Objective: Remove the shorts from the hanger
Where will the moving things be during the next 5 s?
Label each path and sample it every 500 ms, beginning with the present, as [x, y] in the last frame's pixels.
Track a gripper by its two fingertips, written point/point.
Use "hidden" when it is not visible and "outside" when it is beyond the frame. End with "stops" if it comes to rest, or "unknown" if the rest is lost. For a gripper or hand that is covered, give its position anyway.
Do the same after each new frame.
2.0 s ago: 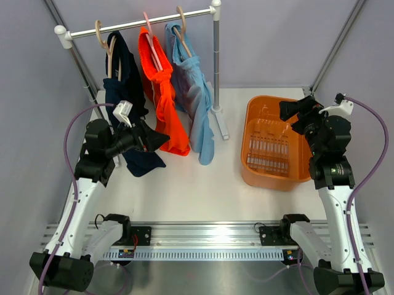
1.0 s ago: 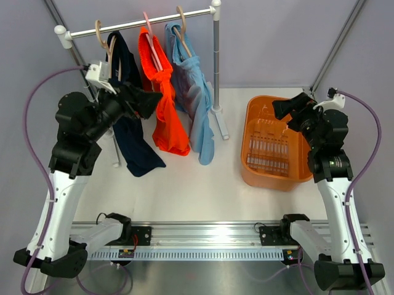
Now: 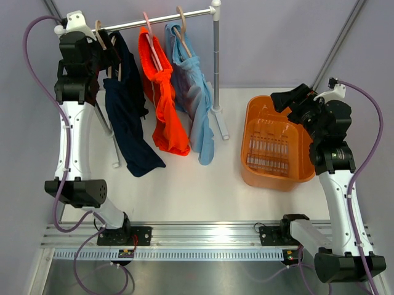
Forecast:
robot's left gripper: [94, 56]/[114, 50] [100, 58]/[116, 54] [105, 56]/[115, 54] [105, 55]/[114, 53] [100, 56]/[114, 53] [111, 55]/[123, 53] [107, 58]/[124, 56] [97, 53]/[115, 50] [99, 55]/[113, 54] [103, 56]/[115, 55] [108, 57]/[110, 56]

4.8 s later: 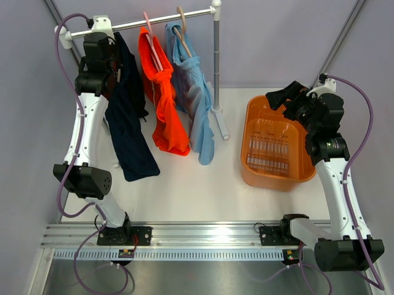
navy shorts: [129, 111] [128, 111] [128, 118] [132, 141] [139, 175] [149, 176] [155, 172] [157, 171] [160, 167] stops
beige hanger: [113, 67] [111, 66] [117, 76] [130, 103] [150, 146] [166, 150] [173, 144] [174, 141] [176, 137] [176, 135] [174, 131]
orange shorts: [163, 98] [163, 98] [163, 98] [164, 99] [168, 98] [171, 97] stops
robot's left gripper: [106, 57]/[113, 56] [109, 56]/[109, 56] [110, 54]/[111, 54] [131, 87]/[131, 87] [161, 141]/[162, 141] [176, 141]/[177, 141] [185, 133]/[185, 134] [183, 131]/[184, 131] [181, 132]/[181, 132] [180, 132]/[180, 132] [171, 128]/[171, 128]
robot's right gripper: [268, 94]/[285, 102] [268, 94]/[284, 102] [267, 95]/[283, 102] [253, 103]/[268, 107] [230, 115]/[247, 114] [206, 133]/[223, 128] [201, 130]/[216, 126] [210, 122]/[210, 122] [223, 112]/[223, 112] [227, 108]/[227, 108] [225, 110]/[225, 110]

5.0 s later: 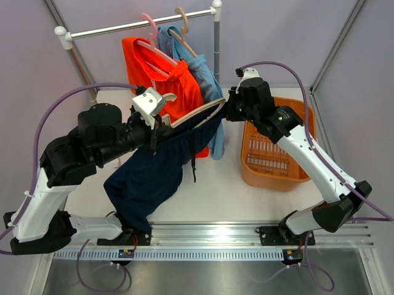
navy shorts: [157, 167] [163, 169] [170, 179] [193, 169] [262, 118] [304, 103] [314, 103] [295, 118] [270, 140] [271, 144] [271, 144]
beige hanger: [174, 131] [178, 124] [183, 109] [171, 99] [153, 113] [148, 123] [147, 126] [139, 126] [126, 125] [111, 115] [112, 88]
robot's left gripper: [172, 128]/[172, 129] [168, 121]/[169, 122] [180, 103]/[181, 103] [167, 92]/[167, 92] [143, 107]/[143, 107] [149, 115]/[149, 115] [147, 116]/[147, 116] [139, 117]/[140, 117] [124, 115]/[125, 115] [110, 97]/[111, 97] [108, 62]/[108, 62]
robot's right gripper: [225, 109]/[225, 109] [222, 114]/[222, 114] [208, 128]/[208, 128] [220, 116]/[220, 116] [303, 47]/[303, 47] outside outside [316, 29]/[316, 29] [274, 115]/[295, 120] [270, 112]/[294, 118] [260, 113]/[282, 116]

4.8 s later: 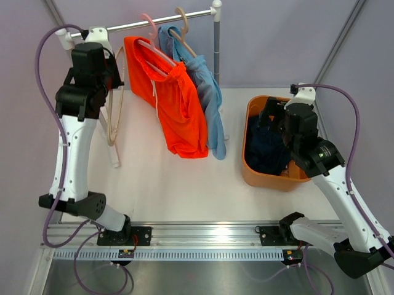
beige hanger: [113, 93] [108, 76] [106, 67] [108, 71] stops
robot's left gripper: [113, 73]/[114, 73] [103, 57]/[103, 56] [103, 49]/[103, 49] [106, 54]/[107, 54] [102, 59]/[109, 58] [91, 56]/[106, 53] [103, 50]/[122, 48] [149, 55]/[172, 54] [152, 50]/[174, 46] [139, 49]/[157, 43] [146, 46]/[154, 44]

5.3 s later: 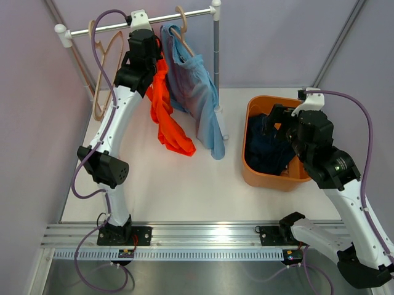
orange shorts: [164, 103] [163, 98] [158, 100] [149, 114] [153, 150] [160, 171] [160, 174] [161, 172] [160, 171] [156, 172] [154, 174]
pink hanger: hidden hidden hidden hidden [153, 121] [162, 146] [163, 150] [164, 146] [162, 145] [157, 146] [154, 145]
robot's left gripper: [146, 48]/[152, 47] [151, 48]/[151, 48] [148, 47]/[148, 47] [143, 61]/[143, 61] [163, 110]/[163, 110] [174, 135]/[174, 135] [174, 138]/[174, 138] [173, 137]/[174, 137] [166, 142]/[166, 142] [159, 144]/[159, 144] [157, 143]/[157, 143]
robot's right gripper: [265, 118]/[288, 121] [265, 118]/[289, 121] [265, 118]/[289, 121] [262, 119]/[285, 121] [227, 128]/[244, 124] [197, 129]/[214, 124] [187, 130]/[201, 126] [194, 123]/[194, 123] [203, 115]/[203, 115] [206, 113]/[206, 113] [203, 115]/[203, 115]

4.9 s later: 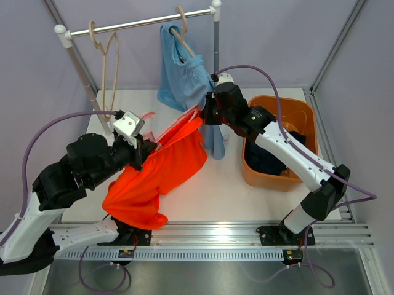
orange shorts: [153, 174] [157, 174] [165, 175] [193, 152] [236, 133] [294, 120] [278, 114] [274, 143] [275, 151] stops
pink hanger: [153, 146] [161, 138] [166, 126] [156, 118] [149, 116] [145, 121] [144, 124] [146, 125] [138, 105] [136, 74] [143, 63]
robot's left gripper: [156, 144]/[156, 144] [159, 138]/[159, 138] [166, 126]/[166, 126] [157, 101]/[158, 101] [144, 110]/[144, 110] [143, 113]/[143, 113] [143, 115]/[143, 115] [150, 113]/[151, 113] [145, 96]/[145, 96] [138, 55]/[138, 55] [144, 47]/[144, 47]
robot's right gripper: [203, 115]/[203, 115] [203, 117]/[203, 117] [190, 130]/[190, 130] [197, 121]/[197, 121] [341, 38]/[341, 38] [345, 29]/[345, 29] [316, 37]/[316, 37] [292, 98]/[300, 101] [270, 108]/[289, 113] [262, 108]/[280, 113] [259, 107]/[277, 110]

